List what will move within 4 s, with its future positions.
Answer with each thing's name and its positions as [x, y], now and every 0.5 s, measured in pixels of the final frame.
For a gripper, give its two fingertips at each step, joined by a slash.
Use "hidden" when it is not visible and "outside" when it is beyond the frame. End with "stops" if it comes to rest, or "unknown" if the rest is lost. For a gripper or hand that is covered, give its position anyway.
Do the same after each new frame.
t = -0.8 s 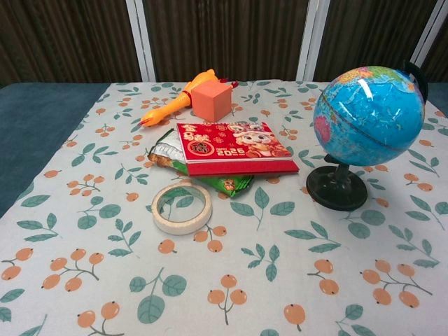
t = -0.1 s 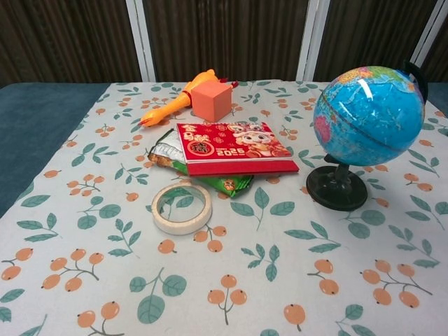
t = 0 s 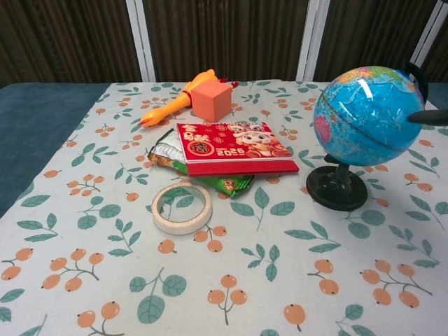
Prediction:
black robot gripper: [407, 118]/[423, 3] [346, 107]/[351, 0] [372, 117]/[363, 13] [396, 122]/[386, 27] [418, 125]/[407, 36] [406, 120]/[390, 22] [395, 118]/[376, 14] [410, 124]/[395, 30] [435, 131]/[418, 42]

